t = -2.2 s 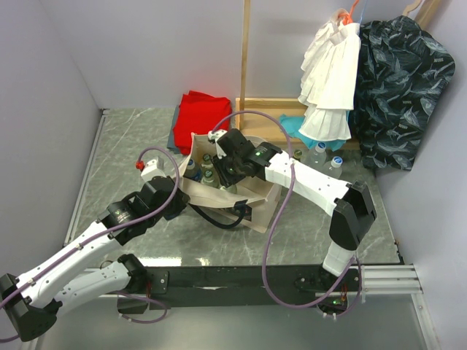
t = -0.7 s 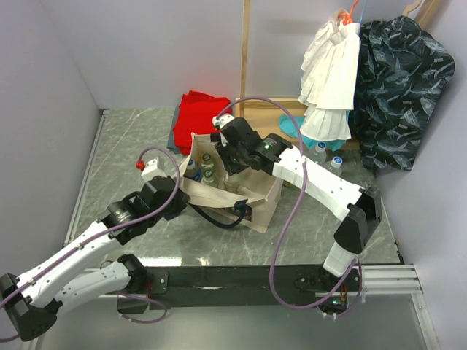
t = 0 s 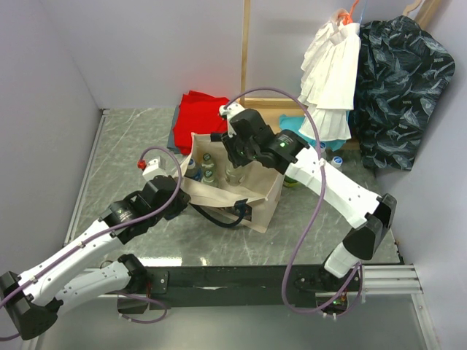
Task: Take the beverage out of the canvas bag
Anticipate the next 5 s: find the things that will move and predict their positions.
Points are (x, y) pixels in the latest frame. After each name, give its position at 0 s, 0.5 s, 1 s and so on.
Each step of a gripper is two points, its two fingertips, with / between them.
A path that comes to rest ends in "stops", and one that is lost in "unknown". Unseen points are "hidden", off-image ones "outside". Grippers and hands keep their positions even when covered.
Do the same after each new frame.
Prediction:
clear glass bottle: (234, 171) (237, 161) (242, 155) (247, 150) (261, 145) (276, 147) (291, 154) (303, 162) (311, 172) (313, 178) (310, 184)
robot's right gripper: (231, 157)/(238, 153) (232, 146)/(240, 142) (235, 142)/(243, 138) (242, 137)/(250, 132) (258, 129)/(267, 125) (274, 129)/(284, 126) (292, 133)/(302, 130) (306, 138)/(317, 136) (312, 152)/(322, 151) (314, 159)/(323, 159) (312, 164)/(321, 165)

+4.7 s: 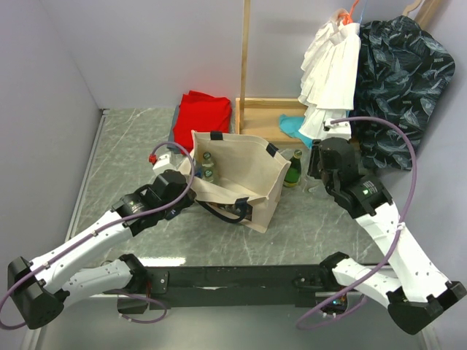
robot's right gripper: (313, 159)/(322, 159) (311, 165)/(320, 166) (307, 164)/(316, 165) (308, 169)/(316, 170) (309, 166)/(316, 168) (310, 169)/(318, 170) (310, 167)/(318, 169) (310, 167)/(318, 169) (307, 163)/(321, 167) (312, 153)/(327, 158) (309, 145)/(325, 147)

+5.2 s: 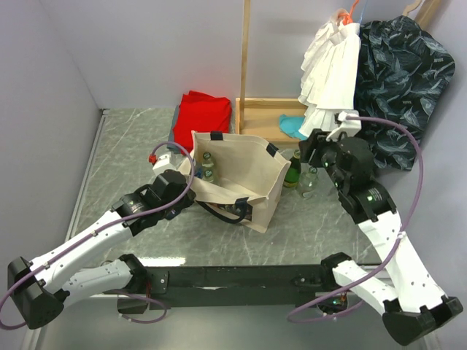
robot's right gripper: (300, 142)/(316, 143) (262, 149)/(278, 145) (244, 160)/(259, 154) (230, 166)/(245, 159) (216, 160)/(231, 153) (207, 171)/(221, 163) (203, 177)/(216, 168) (201, 181)/(213, 173) (201, 179)/(211, 173) stops

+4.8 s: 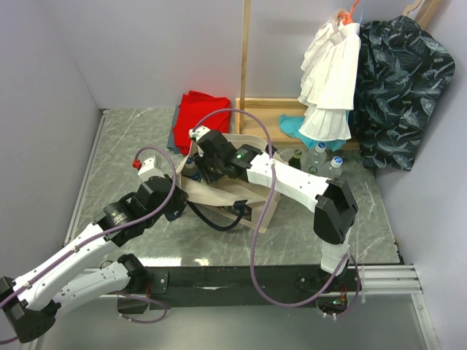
clear glass bottle: (211, 183) (212, 183) (215, 184) (220, 180) (226, 176) (234, 167) (246, 159) (259, 152) (272, 145) (287, 149) (303, 155)
robot's right gripper: (204, 178)/(211, 173) (204, 178)/(210, 173) (207, 176)/(214, 172) (216, 171)/(222, 167) (222, 165)/(228, 161) (231, 154)/(239, 150) (241, 149)/(249, 145) (255, 139)/(263, 136) (269, 133)/(279, 130) (293, 130)/(303, 128) (313, 136)/(323, 135)

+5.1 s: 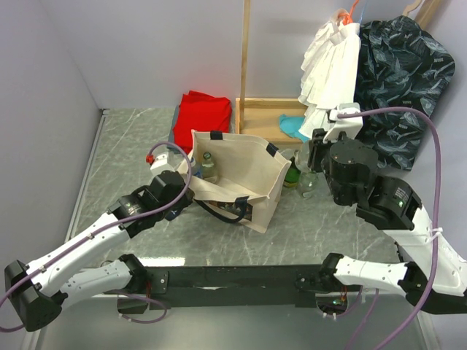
clear glass bottle: (306, 156) (313, 168) (319, 180) (325, 192) (329, 195) (328, 195) (328, 195) stops
robot's right gripper: (313, 140)/(323, 139) (323, 152)/(333, 152) (324, 165)/(333, 167) (329, 177)/(337, 179) (333, 178)/(342, 181) (334, 183)/(342, 186) stops

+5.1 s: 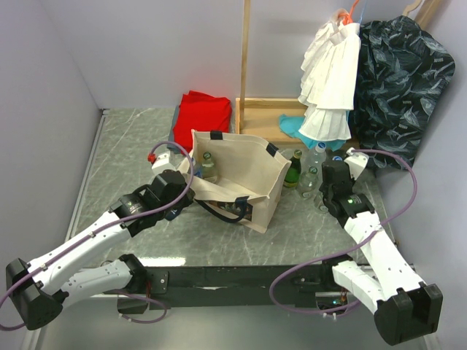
robot's right gripper: (331, 183)/(339, 187) (330, 176)/(342, 182) (342, 163)/(354, 170) (322, 154)/(334, 157) (300, 143)/(312, 143) (265, 143)/(277, 140) (239, 151)/(249, 147) (219, 157)/(227, 153) (207, 159)/(215, 154) (202, 160)/(214, 153) (197, 161)/(210, 152)

